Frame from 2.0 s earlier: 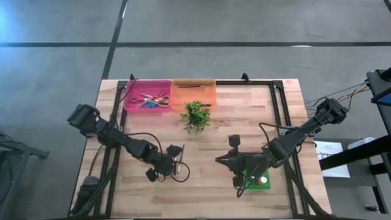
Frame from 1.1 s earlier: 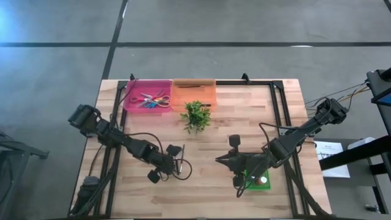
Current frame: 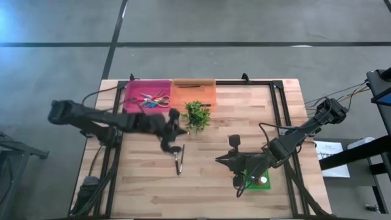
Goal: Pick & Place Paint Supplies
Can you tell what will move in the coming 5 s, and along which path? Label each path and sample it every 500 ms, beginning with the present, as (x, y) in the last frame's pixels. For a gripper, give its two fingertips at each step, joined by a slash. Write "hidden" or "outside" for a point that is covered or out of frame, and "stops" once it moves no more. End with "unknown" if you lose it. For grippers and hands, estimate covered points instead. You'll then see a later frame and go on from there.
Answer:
thin black brush with silver ferrule: (184, 131) (190, 114) (196, 96) (192, 94) (188, 98) stops
robot's left gripper: (187, 132)/(187, 133) (189, 92)/(189, 92) (198, 92)/(198, 92) (194, 92)/(194, 92) (192, 91)/(192, 94) (169, 119)/(168, 122) (171, 143)/(169, 145) (175, 146)/(173, 149) (174, 148)/(173, 151) stops

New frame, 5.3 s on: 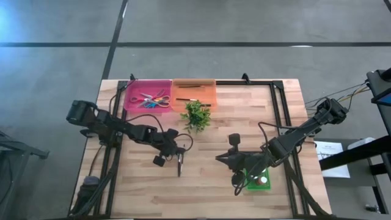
black fan brush: (180, 161) (179, 162) (180, 153) (191, 110) (196, 89) (194, 91) (194, 96) stops
robot's left gripper: (175, 152)/(173, 155) (171, 158)/(171, 158) (178, 151)/(178, 151) (186, 100)/(186, 100) (189, 84)/(189, 84) (187, 91)/(187, 91) (184, 89)/(187, 92) (172, 122)/(172, 127) (172, 160)/(169, 165) (181, 168)/(177, 171) (180, 174)/(178, 175)

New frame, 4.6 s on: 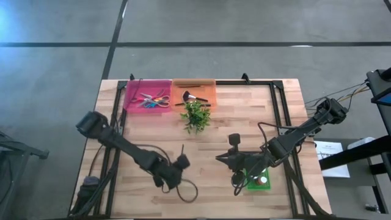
thin dark paintbrush: (181, 158) (181, 158) (181, 158) (179, 158) (179, 158) (179, 158) hidden hidden (190, 92) (189, 87) (191, 93)
robot's left gripper: (182, 172)/(179, 174) (180, 174)/(178, 175) (181, 172)/(178, 173) (180, 171)/(178, 172) (182, 172)/(180, 173) (181, 173)/(181, 173) (186, 175)/(186, 176) (193, 162)/(193, 162) (201, 112)/(201, 112) (194, 85)/(194, 85) (196, 89)/(196, 89)

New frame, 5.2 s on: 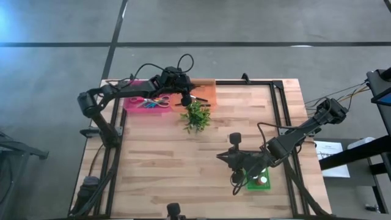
thin dark paintbrush: (191, 95) (190, 99) (189, 103) stops
robot's left gripper: (195, 86)/(195, 88) (191, 83)/(193, 91) (173, 108)/(173, 117) (163, 118)/(163, 127) (161, 122)/(161, 131) (161, 127)/(161, 136) (159, 121)/(161, 130) stops
robot's right gripper: (217, 157)/(217, 156) (218, 154)/(218, 153) (219, 153)/(219, 152) (219, 153)/(219, 152) (219, 153)/(219, 152) (219, 153)/(219, 153) (228, 150)/(228, 149) (253, 139)/(253, 138) (261, 153)/(260, 152) (255, 151)/(255, 151) (251, 145)/(251, 144)

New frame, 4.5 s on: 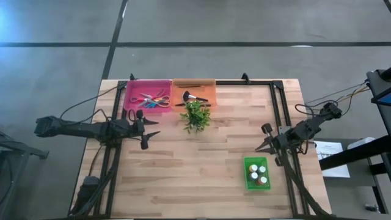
robot's right gripper: (255, 151)/(255, 151) (251, 145)/(251, 144) (247, 128)/(247, 127) (247, 118)/(247, 117) stops

